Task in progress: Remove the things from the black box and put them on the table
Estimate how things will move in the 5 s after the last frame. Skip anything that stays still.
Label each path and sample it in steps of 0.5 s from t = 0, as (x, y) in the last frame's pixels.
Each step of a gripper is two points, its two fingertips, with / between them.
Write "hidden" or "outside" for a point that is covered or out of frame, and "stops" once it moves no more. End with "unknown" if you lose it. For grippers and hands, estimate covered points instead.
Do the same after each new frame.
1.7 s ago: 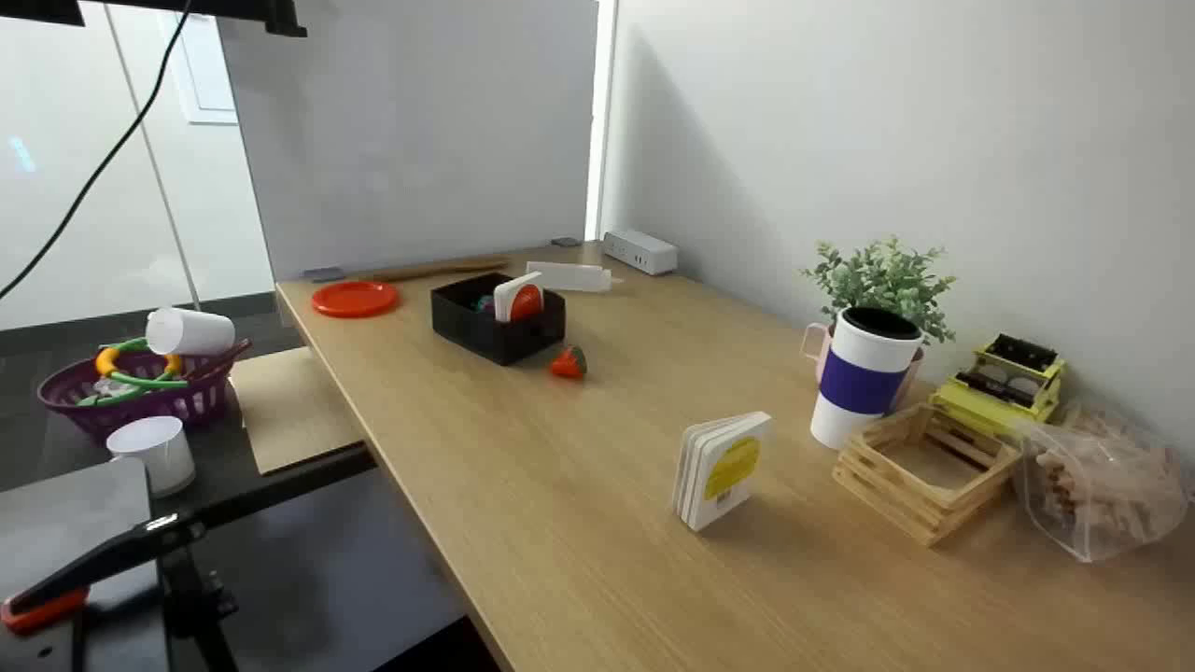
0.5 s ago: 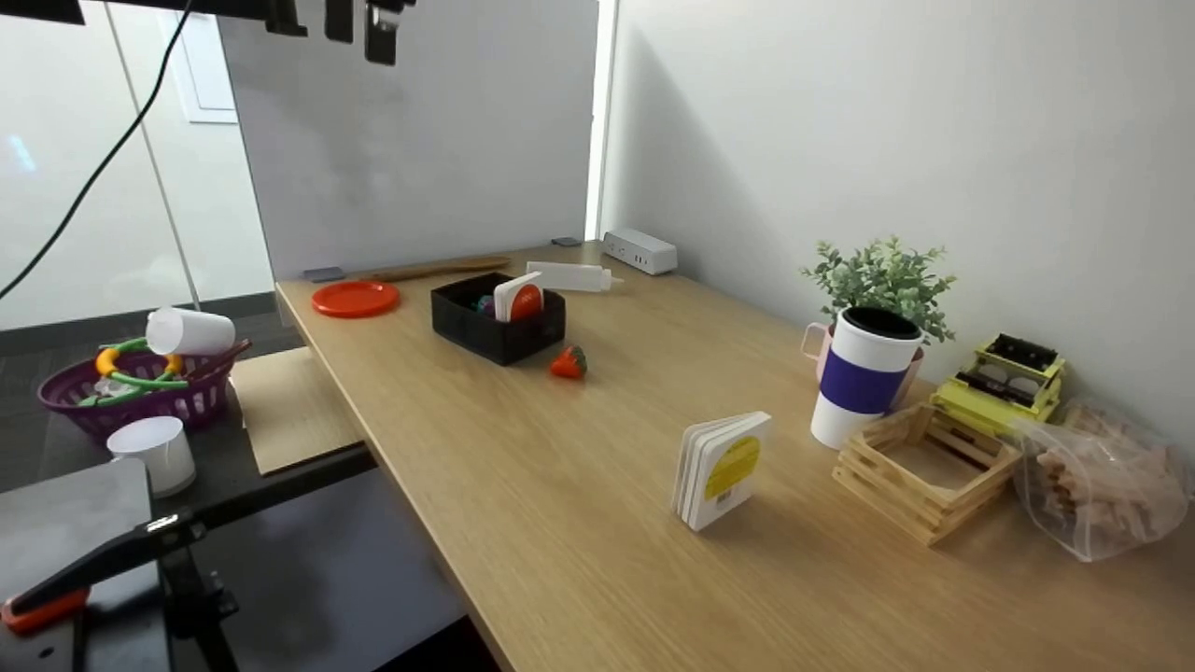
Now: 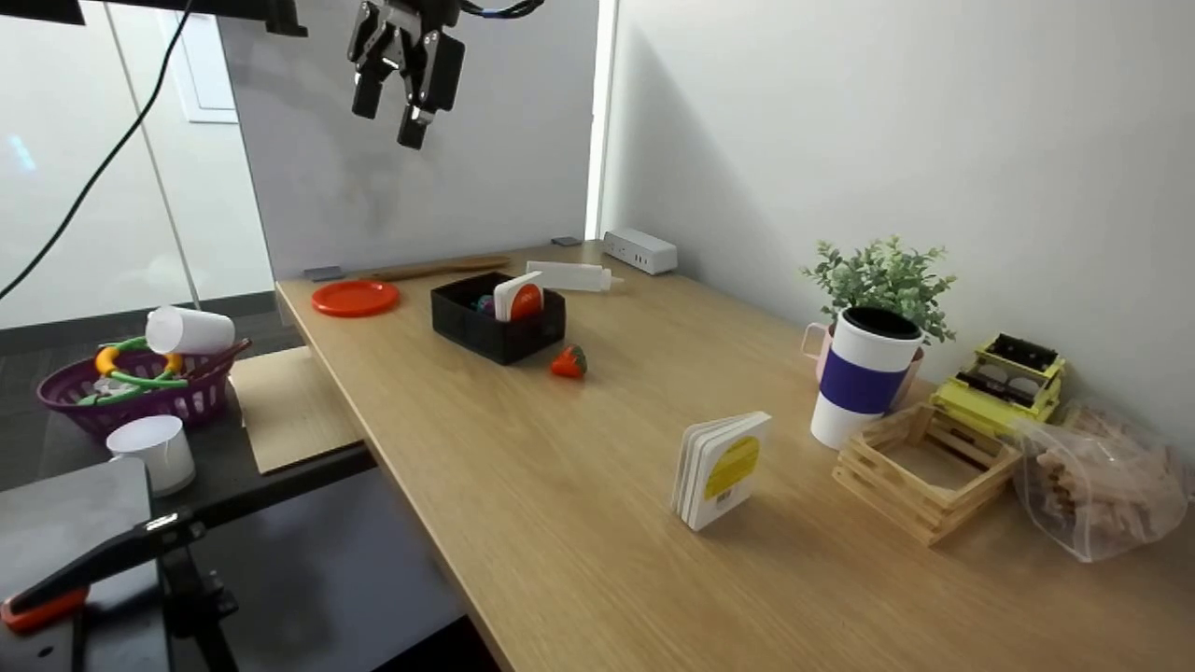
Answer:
gripper: (412, 146)/(367, 118) (460, 171)/(419, 141) (482, 238)/(443, 208) (485, 248)/(446, 218) (518, 275)/(475, 246) (534, 312)/(485, 284) (537, 312)/(487, 284) (539, 312)/(491, 284) (525, 326)/(482, 299) (509, 328)/(491, 316) (507, 325)/(497, 319)

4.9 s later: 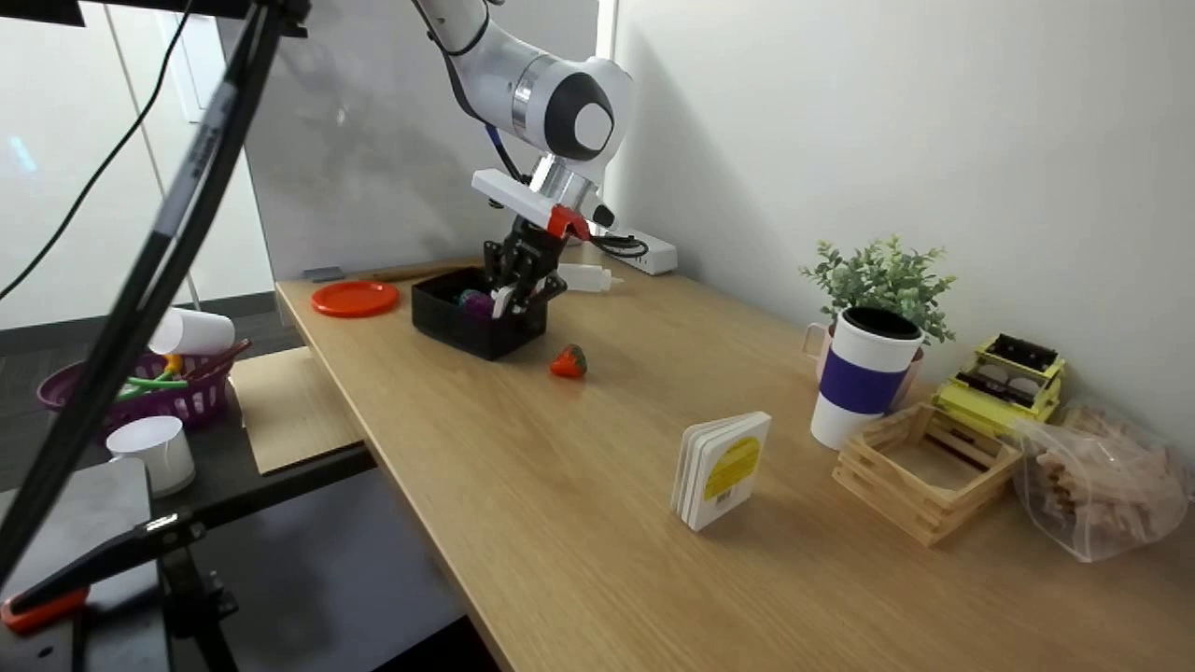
black box: (478, 312) (503, 309) (528, 306) (525, 320) (521, 323) (521, 323) (521, 323) (521, 323) (522, 322) (525, 318) (533, 308)
white and orange board book: (515, 306) (532, 303) (549, 301) (542, 311) (540, 314) (539, 314) (536, 314) (537, 314) (541, 313) (545, 304) (548, 281)
purple toy eggplant: (478, 304) (499, 301) (521, 299) (517, 311) (513, 312) (513, 312) (513, 312) (513, 312) (514, 312) (515, 312) hidden
gripper: (505, 325)/(496, 319) (523, 319)/(514, 313) (541, 317)/(533, 312) (531, 331)/(524, 325) (528, 333)/(520, 327) (529, 334)/(520, 327) (538, 337)/(513, 318) (542, 330)/(515, 310) (533, 322)/(526, 317) (537, 314)/(532, 310) (539, 284)/(533, 281)

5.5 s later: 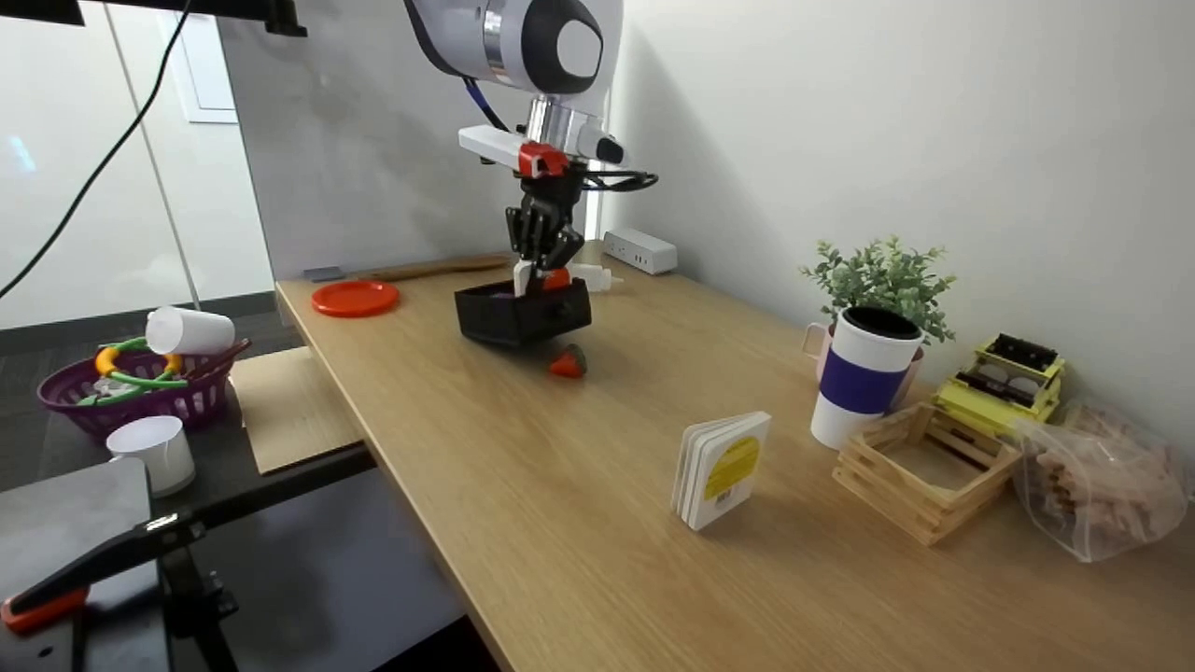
white and orange board book: (541, 286) (539, 310) (539, 313) (538, 312) (536, 311) (534, 310) (538, 300) (555, 277) (568, 275) (570, 305) (555, 310)
gripper: (535, 292)/(528, 288) (529, 321)/(523, 316) (541, 324)/(523, 309) (550, 316)/(514, 286) (538, 306)/(518, 288) (529, 303)/(524, 298) (532, 295)/(527, 291) (552, 261)/(547, 257) (565, 262)/(560, 257) (590, 314)/(588, 308) (536, 293)/(535, 287)

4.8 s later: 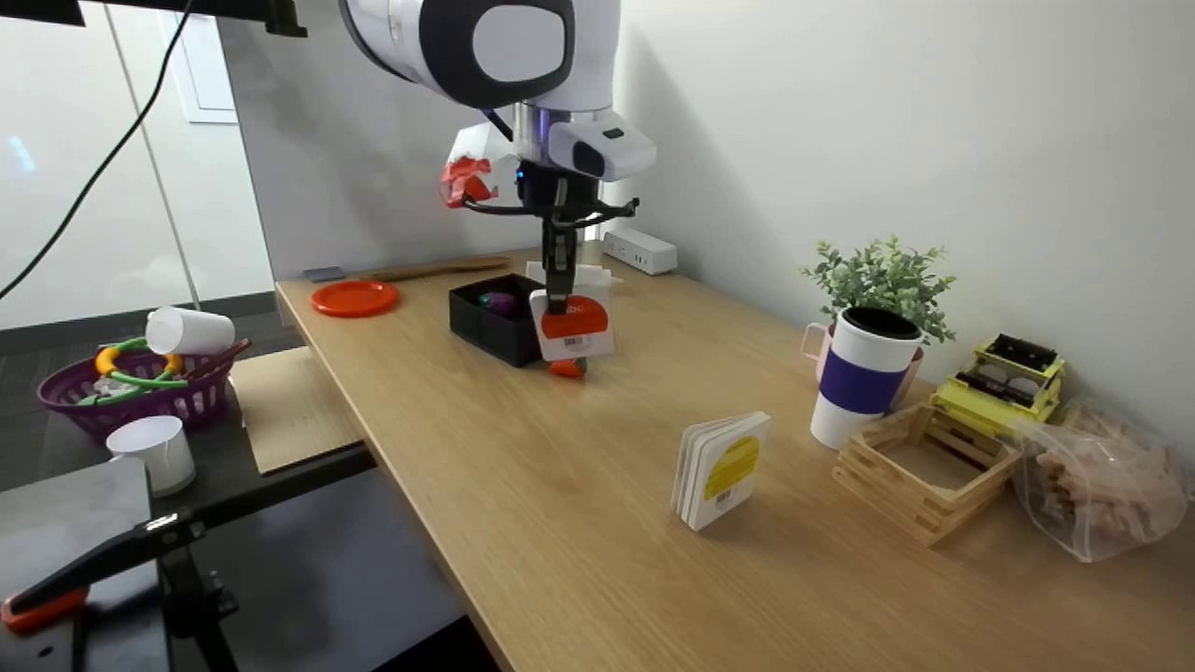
white and orange board book: (571, 323) (531, 294) (521, 315) (532, 322) (562, 342) (585, 362) stops
gripper: (558, 311)/(558, 305) (520, 286)/(519, 278) (510, 303)/(510, 296) (521, 308)/(519, 302) (553, 329)/(551, 323) (576, 350)/(574, 344) (581, 354)/(578, 346) (584, 359)/(578, 343) (593, 359)/(581, 330) (588, 329)/(570, 299) (554, 267)/(527, 246)

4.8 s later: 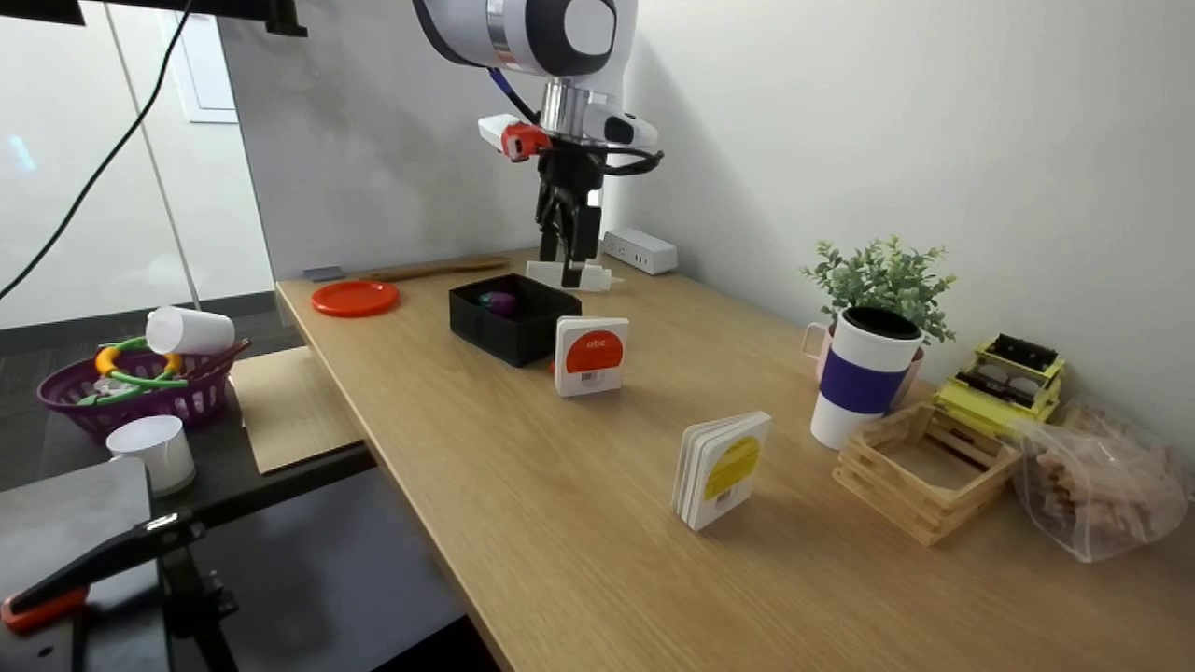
gripper: (571, 286)/(548, 262) (531, 267)/(494, 243) (530, 272)/(488, 248) (539, 273)/(483, 246) (536, 278)/(475, 252) (539, 296)/(480, 281) (542, 297)/(486, 283) (552, 291)/(498, 281) (543, 298)/(492, 292) (528, 300)/(479, 293) (523, 301)/(476, 295)

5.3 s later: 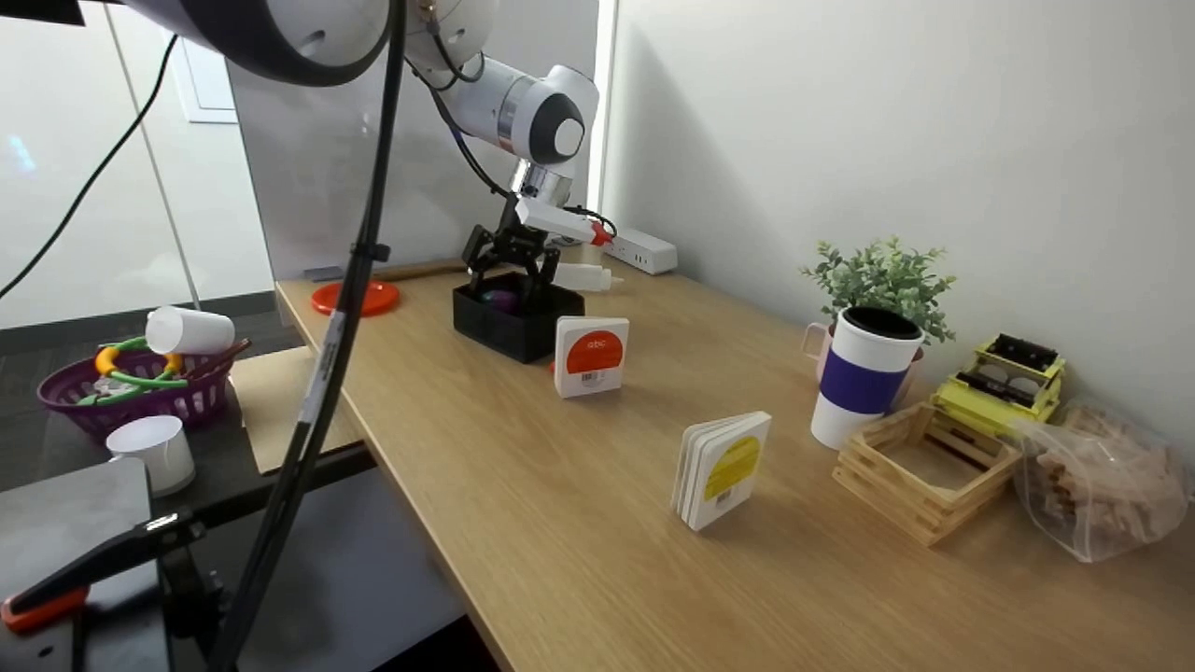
black box: (519, 317) (519, 317) (519, 317) (509, 319) (502, 317) (506, 316) (505, 312) (505, 308) stops
gripper: (523, 301)/(476, 294) (520, 302)/(474, 293) (519, 302)/(474, 292) (509, 304)/(487, 299) (496, 309)/(495, 309) (498, 316)/(490, 314) (510, 315)/(477, 307) (517, 311)/(472, 300) (509, 303)/(463, 295) stops

